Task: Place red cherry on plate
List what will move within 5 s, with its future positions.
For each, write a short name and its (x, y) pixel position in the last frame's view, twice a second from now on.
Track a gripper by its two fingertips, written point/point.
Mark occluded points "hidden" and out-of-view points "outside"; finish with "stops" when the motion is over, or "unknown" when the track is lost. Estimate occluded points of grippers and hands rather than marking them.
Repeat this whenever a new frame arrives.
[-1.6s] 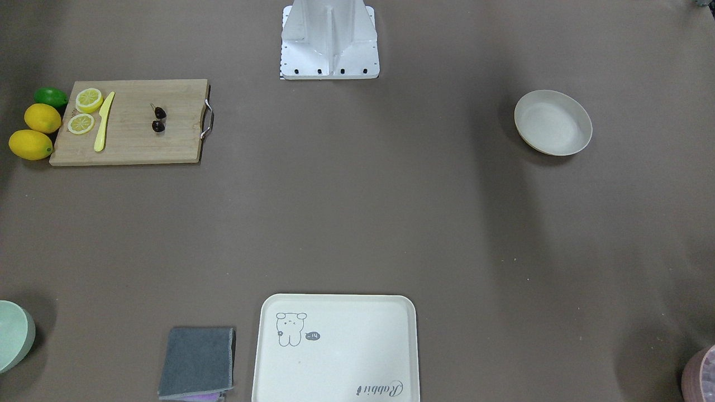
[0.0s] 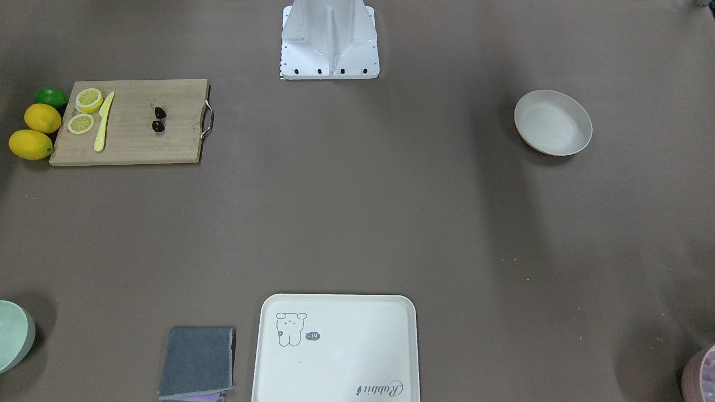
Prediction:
robot's left gripper: outside outside outside outside outside outside outside outside (711, 158)/(671, 144) (647, 149)/(614, 134) (603, 144)/(577, 130)

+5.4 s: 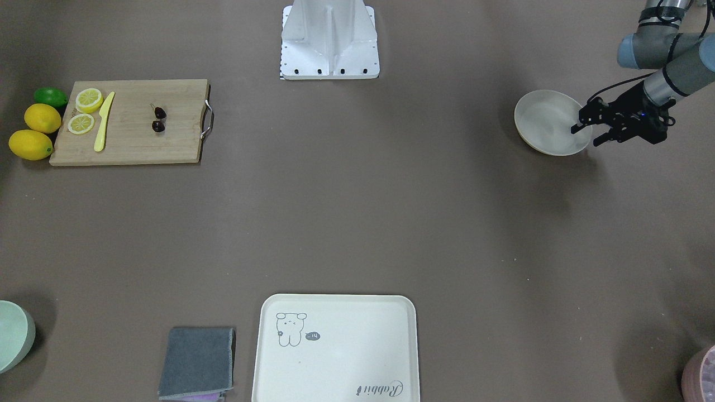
cream round plate: (553, 123) (552, 127) (549, 137) (547, 147) (467, 162) (377, 178) (340, 182) (336, 178) (333, 174) stops
robot's left gripper: (593, 144)/(572, 132) (584, 143)/(570, 135) (578, 138)/(576, 137) (583, 154)/(582, 153) (505, 202)/(503, 201) (398, 193)/(396, 193) (373, 176)/(371, 176) (387, 182)/(369, 179) (451, 213)/(414, 206) (495, 230)/(456, 222) (513, 227)/(473, 220)
robot's right gripper: outside outside outside outside outside outside outside outside outside (89, 163)/(50, 163) (164, 139)/(128, 139)

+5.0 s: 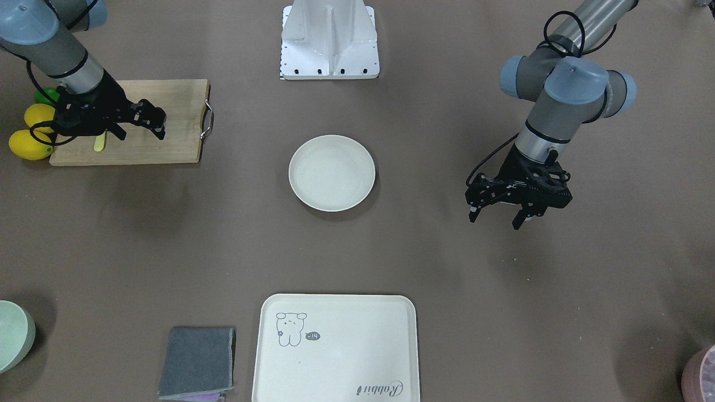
pair of dark red cherries: (159, 119) (159, 119) (159, 119) (157, 121) (155, 123) (198, 135) (244, 147) (291, 159) (334, 170) stops
robot's left gripper: (512, 228)/(472, 220) (515, 227)/(474, 219) (515, 227)/(474, 219) (515, 227)/(474, 219) (515, 227)/(475, 219) (538, 232)/(496, 224) (552, 232)/(510, 224) (557, 231)/(514, 224) (559, 230)/(517, 223) (565, 231)/(522, 224) (640, 228)/(593, 218)
robot's right gripper: (161, 141)/(125, 141) (171, 121)/(135, 122) (169, 113)/(140, 114) (154, 118)/(153, 118) (150, 120)/(149, 120) (204, 133)/(203, 133) (279, 146)/(277, 146) (322, 157)/(321, 157) (332, 168)/(330, 168) (342, 166)/(316, 167) (283, 180)/(240, 179)

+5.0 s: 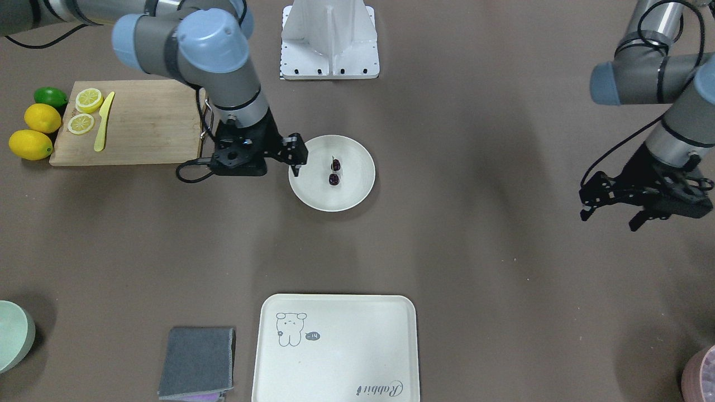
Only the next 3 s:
robot's left gripper: (629, 229)/(583, 219) outside/(694, 192) outside outside outside outside outside
robot's right gripper: (293, 178)/(250, 177) (130, 195)/(81, 200) outside outside outside stops

